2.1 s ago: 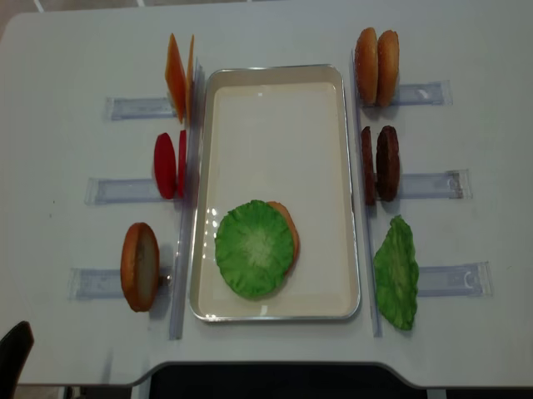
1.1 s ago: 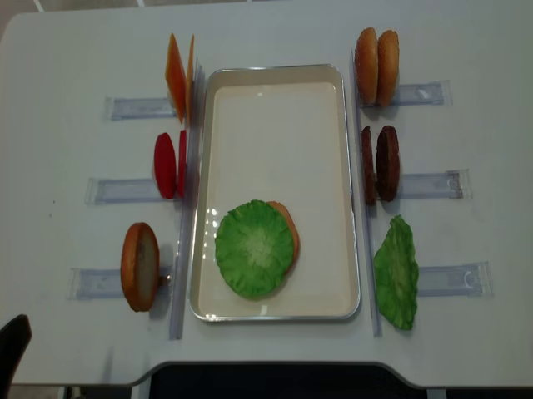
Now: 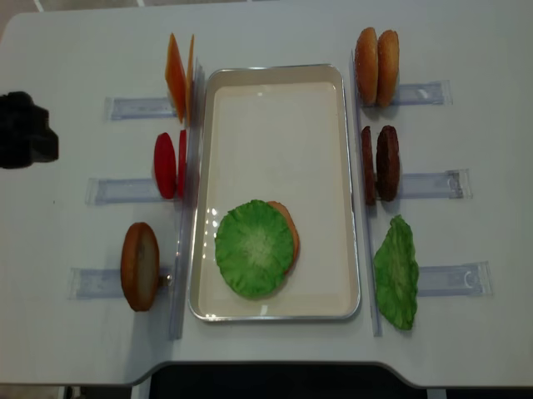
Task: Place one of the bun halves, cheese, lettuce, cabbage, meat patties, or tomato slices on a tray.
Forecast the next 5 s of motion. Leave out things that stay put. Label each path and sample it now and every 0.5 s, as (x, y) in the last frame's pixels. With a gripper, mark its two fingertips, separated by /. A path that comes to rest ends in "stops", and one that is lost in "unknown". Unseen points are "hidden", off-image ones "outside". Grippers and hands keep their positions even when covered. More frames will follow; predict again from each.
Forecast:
black robot gripper: (30, 164)/(57, 158) (35, 129)/(67, 125) (40, 95)/(78, 92) (63, 83)/(103, 82) (98, 87)/(138, 86) (133, 110)/(173, 110) (161, 133)/(199, 135) (167, 144)/(204, 147) (170, 152)/(205, 156) (172, 157)/(203, 161) (176, 160)/(199, 164)

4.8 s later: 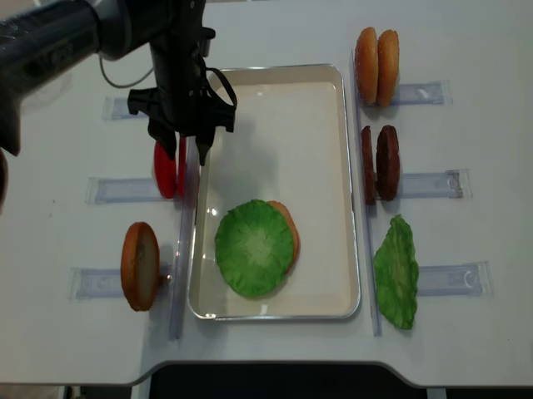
red tomato slice: (182, 164) (183, 165) (184, 163) (188, 153) (199, 145) (196, 164) (218, 183) (238, 204) (256, 221) (263, 221) (269, 221)
black robot gripper: (172, 160)/(202, 165) (180, 161)/(194, 164) (183, 160)/(191, 162) (186, 151)/(195, 152) (190, 142)/(199, 142) (183, 162)/(192, 162) (202, 182)/(210, 181) (222, 206)/(229, 203) (239, 226)/(247, 222) (246, 226)/(253, 221) (252, 226)/(259, 221)

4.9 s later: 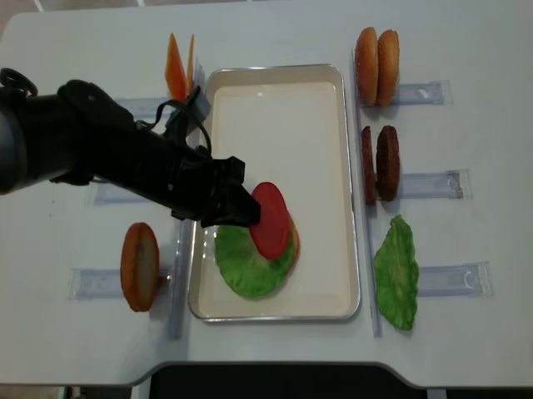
red tomato slice: (269, 220) (268, 226) (267, 227) (265, 228) (262, 232) (258, 237) stops
black robot gripper: (252, 225)/(259, 220) (251, 230)/(259, 225) (250, 231)/(258, 226) (248, 234)/(258, 228) (239, 240)/(259, 230) (223, 237)/(250, 227) (179, 204)/(210, 203) (128, 176)/(165, 179) (70, 159)/(109, 161) (31, 160)/(64, 160) (11, 213)/(28, 201)

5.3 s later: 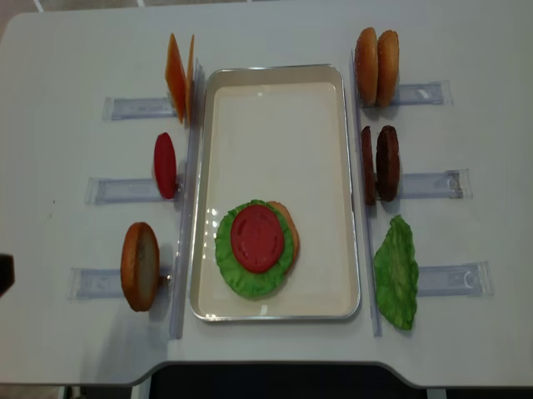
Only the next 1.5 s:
black robot gripper: (12, 283)/(12, 257) (26, 325)/(23, 305) (33, 341)/(27, 321) (37, 342)/(31, 322)

